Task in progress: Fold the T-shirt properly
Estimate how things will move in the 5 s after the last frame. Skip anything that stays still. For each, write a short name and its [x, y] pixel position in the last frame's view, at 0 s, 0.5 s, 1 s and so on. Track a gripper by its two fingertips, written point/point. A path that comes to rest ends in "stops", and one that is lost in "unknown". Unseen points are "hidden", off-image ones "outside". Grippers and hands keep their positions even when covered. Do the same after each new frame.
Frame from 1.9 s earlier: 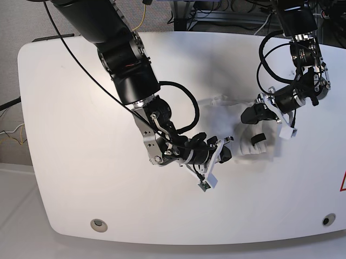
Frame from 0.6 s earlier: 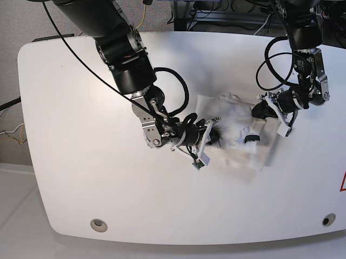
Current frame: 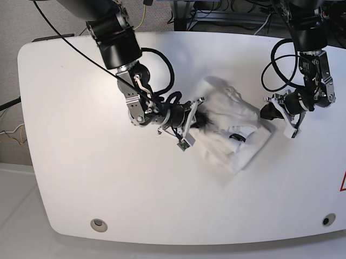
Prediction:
white T-shirt with black tag: [225, 125] [222, 119] [222, 119] [222, 119] [222, 119] [222, 119] [222, 119] [222, 119] [222, 119] [219, 119] [214, 119]
robot's left gripper: [263, 119]/[262, 118] [264, 123]/[263, 123] [265, 125]/[261, 124] [276, 135]/[271, 133] [238, 129]/[237, 129] [217, 120]/[215, 120] [216, 114]/[214, 113] [224, 110]/[223, 110] [228, 110]/[227, 109] [240, 113]/[239, 113] [250, 121]/[249, 120]
robot's right gripper: [202, 123]/[201, 123] [201, 114]/[200, 114] [200, 127]/[198, 127] [206, 142]/[204, 143] [218, 154]/[216, 155] [230, 158]/[228, 159] [227, 152]/[226, 152] [224, 141]/[223, 142] [221, 139]/[220, 140] [214, 137]/[213, 138] [205, 136]/[204, 137]

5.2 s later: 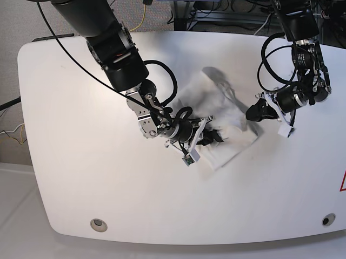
white T-shirt with black tag: [212, 120] [200, 127] [194, 129] [178, 131] [165, 127] [169, 120] [175, 118] [182, 118] stops
robot's left gripper: [250, 120]/[249, 120] [250, 121]/[249, 120] [235, 119]/[234, 118] [236, 123]/[235, 122] [237, 123]/[236, 123] [237, 123]/[236, 123] [240, 123]/[239, 123] [241, 119]/[240, 119] [241, 120]/[240, 119] [259, 133]/[258, 132] [277, 143]/[275, 142]
robot's right gripper: [202, 136]/[201, 136] [189, 143]/[187, 143] [183, 144]/[182, 144] [162, 145]/[162, 145] [151, 139]/[150, 139] [155, 133]/[154, 133] [163, 134]/[162, 134] [170, 134]/[169, 134] [169, 137]/[169, 137] [164, 152]/[163, 152] [154, 157]/[153, 157]

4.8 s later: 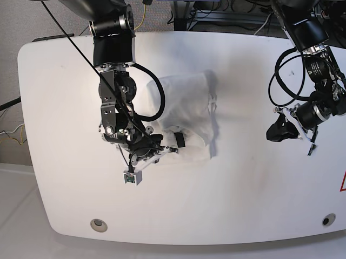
robot's left gripper: [270, 141]/[269, 140] [287, 138]/[285, 138] [292, 111]/[291, 111] [293, 91]/[292, 91] [291, 73]/[289, 72] [292, 66]/[290, 65] [279, 51]/[277, 51] [271, 42]/[269, 41] [269, 27]/[268, 26] [281, 19]/[279, 18] [283, 7]/[282, 6]
robot's right gripper: [158, 158]/[157, 158] [140, 149]/[140, 149] [115, 125]/[115, 125] [106, 103]/[106, 103] [95, 88]/[94, 87] [77, 73]/[76, 73] [56, 55]/[56, 55] [46, 40]/[46, 40] [49, 23]/[49, 23] [63, 7]/[63, 7] outside

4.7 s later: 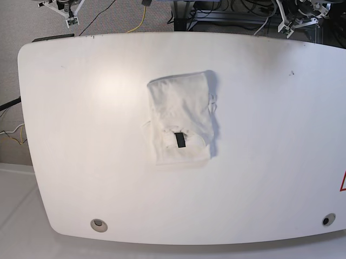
robot's left gripper: [282, 16]/[281, 15] [283, 0]/outside outside outside outside outside [235, 2]/[233, 2] [236, 5]/[235, 5] [229, 11]/[227, 10] [230, 15]/[229, 15] [230, 16]/[229, 16]
robot's right gripper: [68, 2]/[68, 2] outside outside outside outside outside outside [134, 6]/[134, 6] [133, 7]/[133, 7] [136, 7]/[136, 7] [136, 7]/[136, 7]

